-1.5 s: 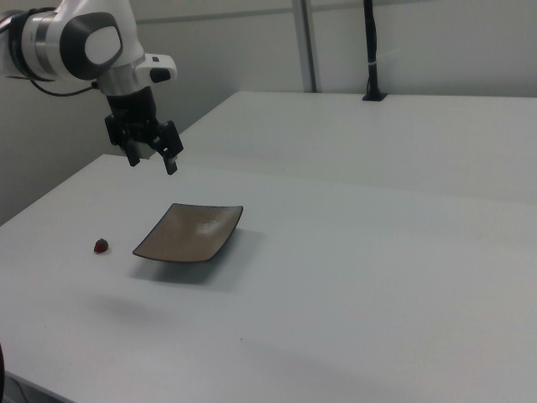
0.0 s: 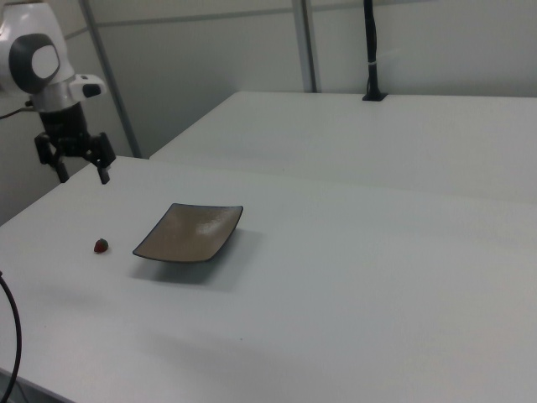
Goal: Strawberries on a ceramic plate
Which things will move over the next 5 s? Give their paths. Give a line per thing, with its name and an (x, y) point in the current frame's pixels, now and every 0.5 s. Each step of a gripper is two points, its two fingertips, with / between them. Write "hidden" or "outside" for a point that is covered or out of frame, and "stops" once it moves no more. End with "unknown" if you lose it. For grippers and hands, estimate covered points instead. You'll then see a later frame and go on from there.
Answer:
small red strawberry: (101, 246) (101, 246) (101, 246) (101, 246) (101, 246) (101, 246) (105, 234) (122, 216) (147, 207) (167, 209) (181, 223)
gripper: (107, 182)/(69, 180) (92, 200)/(55, 201) (103, 224)/(68, 225) (111, 238)/(78, 239) (114, 246)/(87, 248) (110, 249)/(98, 250) (112, 241)/(100, 242) (126, 211)/(114, 212) (150, 204)/(137, 204) (182, 217)/(169, 218) (195, 230)/(183, 230)

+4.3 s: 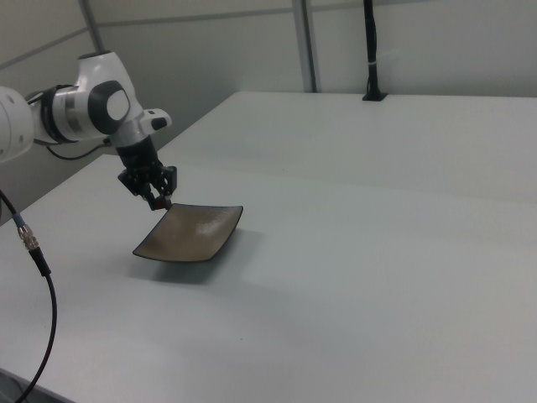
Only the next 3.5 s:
small red strawberry: (160, 202) (174, 216) (188, 230) (190, 237) (191, 241) stops
gripper: (169, 208)/(157, 209) (191, 223)/(179, 224) (197, 235)/(185, 236) (207, 236)/(176, 236) (199, 213)/(165, 213) (186, 177)/(150, 172) (210, 178)/(175, 167) (210, 174)/(175, 165)

